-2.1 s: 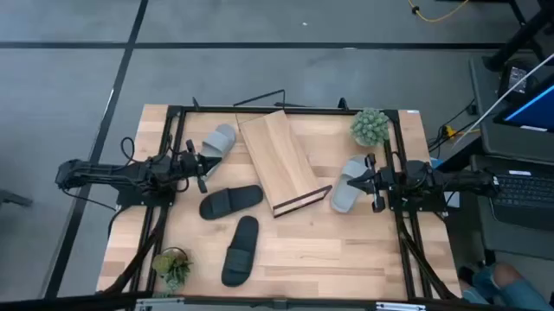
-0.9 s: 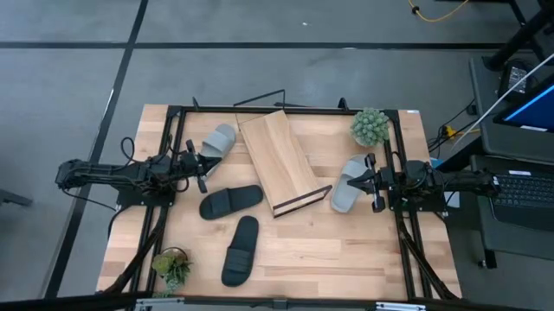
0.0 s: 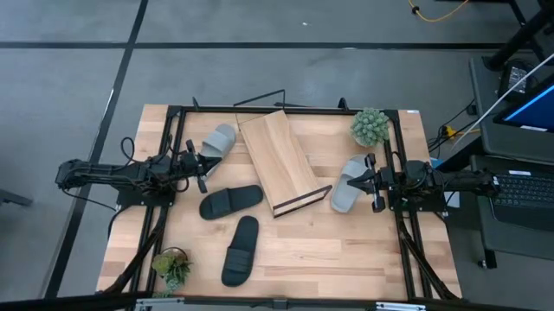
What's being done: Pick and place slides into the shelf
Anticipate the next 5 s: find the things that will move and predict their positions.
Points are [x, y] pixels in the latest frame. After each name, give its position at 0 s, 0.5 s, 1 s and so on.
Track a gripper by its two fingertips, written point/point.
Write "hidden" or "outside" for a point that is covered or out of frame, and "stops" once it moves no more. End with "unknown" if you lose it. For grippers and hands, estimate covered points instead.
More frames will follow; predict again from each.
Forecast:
robot's left gripper: [222, 159]/[222, 159] [222, 159]/[222, 159] [222, 159]/[222, 159] [222, 159]/[222, 159] [222, 159]/[222, 159] [222, 159]/[222, 159] [225, 174]/[225, 174] [225, 174]/[225, 174] [225, 171]/[225, 171] stops

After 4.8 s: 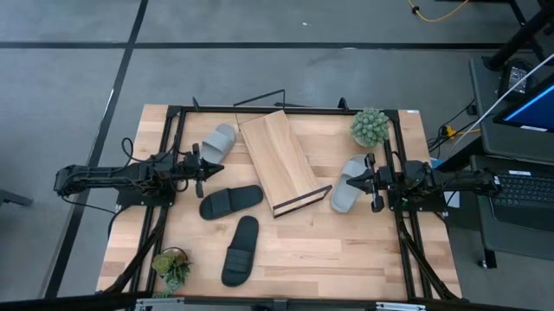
robot's left gripper: [224, 168]/[224, 168] [224, 170]/[224, 170] [224, 170]/[224, 170] [221, 161]/[221, 161] [221, 162]/[221, 162] [221, 162]/[221, 162] [221, 178]/[221, 178] [222, 170]/[222, 170] [220, 179]/[220, 179] [215, 196]/[215, 196] [213, 219]/[213, 219]
robot's right gripper: [347, 183]/[347, 182] [351, 179]/[350, 178] [355, 168]/[355, 168] [354, 161]/[354, 161] [354, 161]/[354, 161] [354, 161]/[354, 161] [354, 163]/[354, 163] [354, 163]/[354, 163] [354, 163]/[354, 163] [354, 165]/[354, 165] [354, 168]/[354, 167]

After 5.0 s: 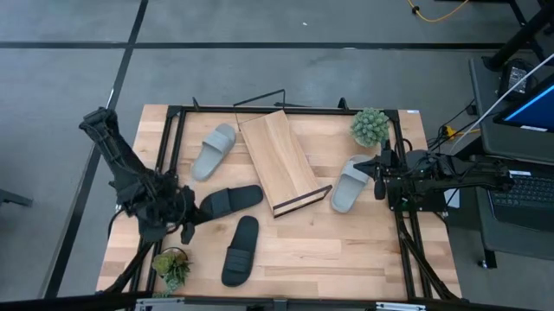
robot's left gripper: [213, 219]/[213, 219] [211, 216]/[211, 216] [214, 215]/[214, 215] [213, 216]/[213, 216] [213, 216]/[213, 216] [213, 216]/[213, 216] [213, 216]/[213, 216] [211, 212]/[216, 217] [211, 211]/[217, 218] [208, 205]/[216, 209] [210, 202]/[218, 205]
robot's right gripper: [354, 168]/[354, 167] [353, 167]/[353, 167] [345, 171]/[345, 171] stops

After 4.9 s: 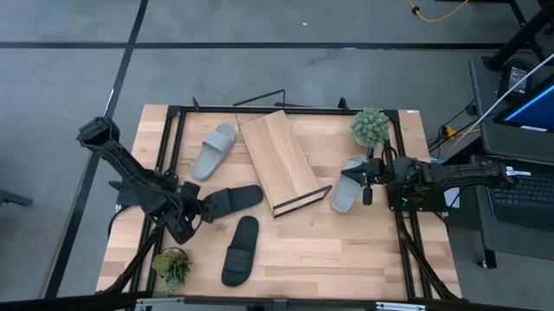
black slide sandal: [230, 202] [231, 202] [233, 202] [234, 201] [235, 200] [235, 197] [234, 189] [232, 178] [233, 166] [243, 160] [253, 149]
robot's left gripper: [208, 203]/[216, 206] [214, 206]/[221, 208] [216, 207]/[223, 210] [217, 204]/[224, 208] [221, 202]/[223, 203] [222, 200]/[222, 200] [223, 197]/[223, 197] [218, 185]/[218, 185] [222, 171]/[222, 171] [234, 169]/[234, 169] [242, 156]/[242, 156]

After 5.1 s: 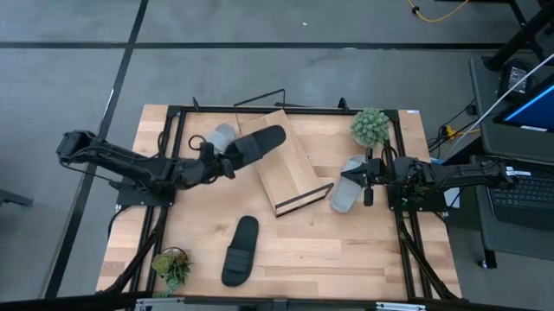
black slide sandal: [255, 147] [264, 139] [265, 130] [262, 124] [260, 122] [260, 122] [259, 122] stops
robot's left gripper: [244, 154]/[244, 154] [253, 146]/[253, 146] [258, 134]/[258, 134] [255, 129]/[255, 129] [252, 127]/[252, 127] [251, 126]/[251, 126] [250, 126]/[250, 126] [247, 127]/[249, 127] [246, 128]/[250, 128] [247, 132]/[251, 133] [243, 131]/[247, 132]

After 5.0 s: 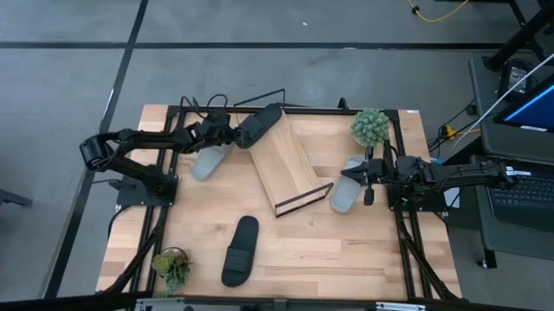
robot's left gripper: [243, 131]/[247, 132] [238, 132]/[242, 135] [242, 145]/[244, 151] [241, 146]/[242, 152] [241, 141]/[242, 148] [241, 142]/[242, 148] [240, 146]/[240, 147] [240, 146]/[240, 147] [241, 143]/[241, 143] [244, 147]/[244, 147] [247, 143]/[247, 143]

